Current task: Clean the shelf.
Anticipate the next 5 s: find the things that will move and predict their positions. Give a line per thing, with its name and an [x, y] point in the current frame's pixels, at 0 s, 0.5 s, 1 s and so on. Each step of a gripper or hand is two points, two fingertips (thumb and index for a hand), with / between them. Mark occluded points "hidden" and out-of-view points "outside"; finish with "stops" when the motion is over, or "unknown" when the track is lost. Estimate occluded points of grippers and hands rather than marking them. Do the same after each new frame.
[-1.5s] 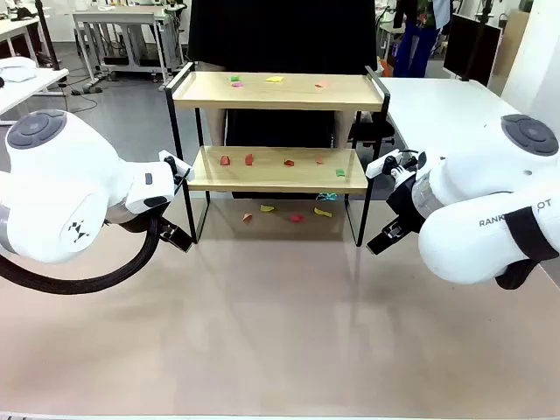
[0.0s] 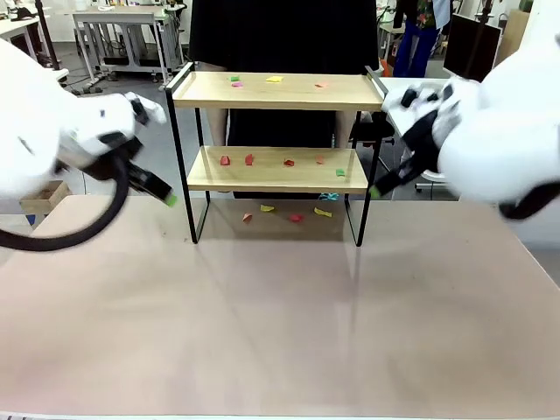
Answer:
turquoise microfiber duster: [327, 194] [327, 194] [327, 194] [327, 194] [327, 194] [327, 194] [327, 194] [327, 194] [350, 171] [373, 147] [394, 125]
robot's left gripper: [175, 207]/[146, 192] [109, 162]/[99, 149] [82, 173]/[84, 158] [88, 183]/[93, 169] [86, 182]/[91, 169] [74, 175]/[83, 158] [80, 172]/[89, 151] stops
robot's right gripper: [403, 180]/[372, 196] [460, 124]/[443, 134] [486, 146]/[484, 155] [484, 167]/[486, 177] [483, 163]/[488, 174] [498, 155]/[512, 168] [505, 150]/[520, 163] stops

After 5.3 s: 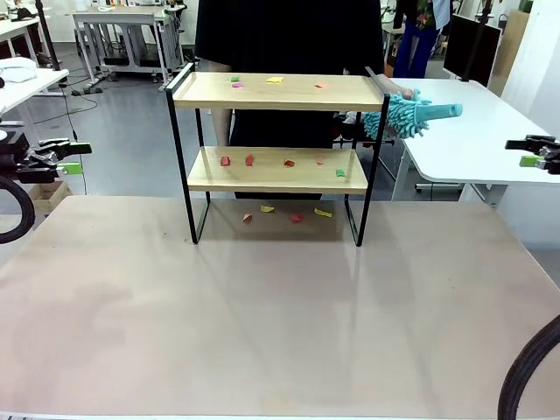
turquoise microfiber duster: [404, 115] [410, 120] [415, 115] [417, 112] [414, 111] [411, 111] [410, 112] [409, 113] stops
hand on the right: [409, 97]/[406, 110] [415, 103]/[411, 115] [420, 100]/[416, 112] [421, 97]/[417, 110] [417, 96]/[414, 109] [415, 97]/[412, 110] [413, 98]/[411, 111] [411, 99]/[410, 112] [410, 100]/[409, 112] [410, 102]/[411, 114] [413, 104]/[414, 115]
robot's right gripper: [507, 147]/[522, 160] [507, 147]/[522, 160] [507, 147]/[522, 160] [519, 122]/[535, 134] [537, 75]/[548, 79] [531, 73]/[512, 78] [515, 100]/[487, 109] [514, 92]/[486, 101] [481, 98]/[447, 101] [459, 121]/[423, 128] [454, 137]/[422, 141]

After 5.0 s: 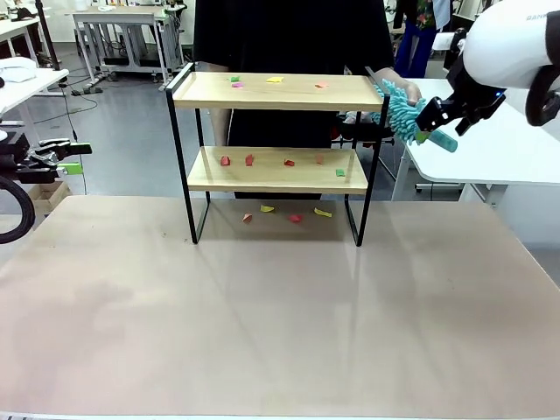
turquoise microfiber duster: [409, 116] [413, 116] [417, 115] [420, 116] [421, 119] [421, 120] [423, 122] [434, 124] [476, 139] [481, 210] [466, 275]
hand on the right: [413, 104]/[414, 115] [416, 103]/[416, 115] [420, 103]/[419, 115] [425, 118]/[422, 129] [431, 145]/[424, 152] outside outside outside outside outside outside
robot's right gripper: [454, 137]/[422, 141] [451, 143]/[427, 145] [445, 146]/[439, 147] [451, 144]/[445, 144] [449, 147]/[444, 148] [449, 147]/[444, 148] [449, 147]/[444, 148] [469, 144]/[464, 144] outside outside outside

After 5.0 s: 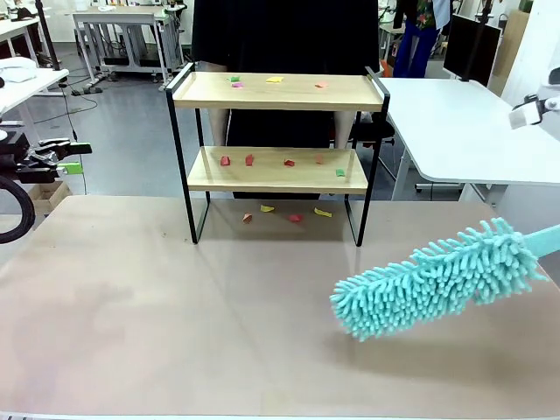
turquoise microfiber duster: [466, 275] [455, 276] [446, 276] [446, 276] [446, 276] [446, 276] [433, 274] [369, 263] [312, 254] [289, 252] [272, 246]
robot's right gripper: outside outside outside outside outside outside outside [505, 261]/[508, 262] [395, 274]/[392, 276] [356, 276]/[353, 277] [352, 276]/[348, 276]

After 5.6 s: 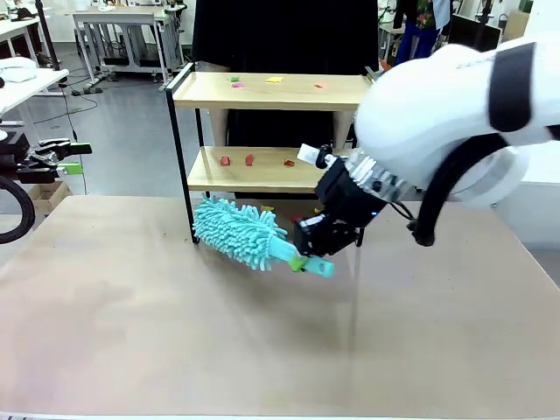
turquoise microfiber duster: [254, 237] [240, 231] [231, 227] [231, 226] [225, 223] [219, 221] [213, 219] [215, 219] [229, 214] [266, 212] [305, 212]
robot's right gripper: [299, 269]/[294, 268] [256, 259]/[250, 258] [249, 261]/[243, 260] [249, 262]/[243, 261] [237, 256]/[232, 254] [217, 248]/[211, 246] [206, 257]/[200, 255] [209, 260]/[203, 259] [223, 256]/[218, 255] [261, 255]/[256, 253] [301, 253]/[296, 251]

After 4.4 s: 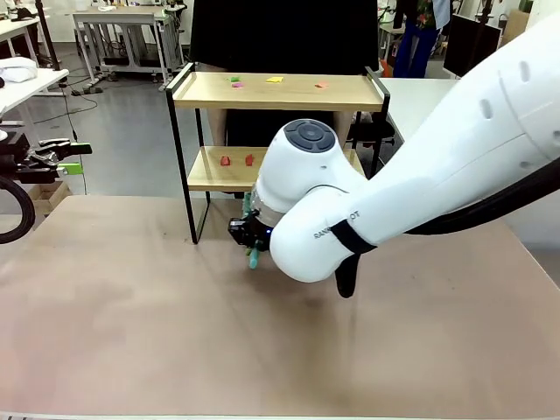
turquoise microfiber duster: [258, 213] [297, 212] [340, 213] [343, 213] [345, 213] [348, 211] [337, 215] [332, 226] [337, 238] [349, 251] [381, 265]
robot's right gripper: [255, 254]/[249, 253] [292, 253]/[286, 251] [340, 255]/[335, 254] [350, 253]/[345, 253] [349, 253]/[343, 252] [360, 250]/[353, 249] [361, 252]/[355, 252] [350, 254]/[344, 255] [379, 272]/[376, 274] [443, 274]/[441, 276] [527, 293]/[526, 297]

